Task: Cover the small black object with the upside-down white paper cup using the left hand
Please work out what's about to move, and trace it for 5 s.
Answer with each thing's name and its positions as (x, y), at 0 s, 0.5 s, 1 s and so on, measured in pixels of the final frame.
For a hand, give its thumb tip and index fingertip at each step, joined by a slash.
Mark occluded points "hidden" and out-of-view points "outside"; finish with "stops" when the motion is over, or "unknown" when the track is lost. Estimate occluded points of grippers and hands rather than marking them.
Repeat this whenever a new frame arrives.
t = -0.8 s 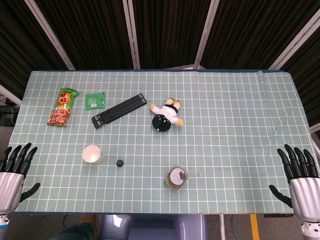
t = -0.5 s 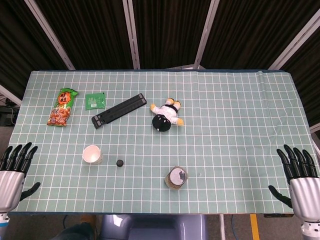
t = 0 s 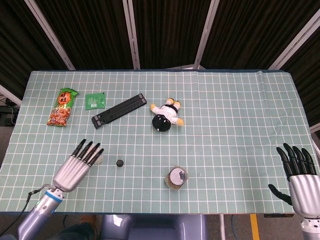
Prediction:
white paper cup: (93, 155) (93, 155) (92, 155) (94, 152) (95, 148) (92, 147) stops
left hand: (93, 163)/(103, 149) (99, 162)/(113, 147) (98, 162)/(109, 151) (95, 159)/(100, 146) (94, 155)/(94, 140) (93, 154)/(89, 131) (88, 158)/(91, 127) (91, 159)/(98, 133) (93, 157)/(100, 137) stops

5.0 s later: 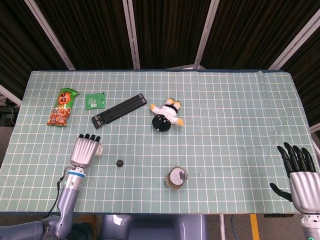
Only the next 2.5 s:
white paper cup: (91, 148) (102, 143) (120, 154) (121, 157) (119, 159) (118, 159)
left hand: (94, 155)/(98, 138) (107, 148)/(102, 132) (126, 159)/(119, 143) (126, 162)/(121, 146) (119, 163)/(112, 134) (92, 166)/(87, 130)

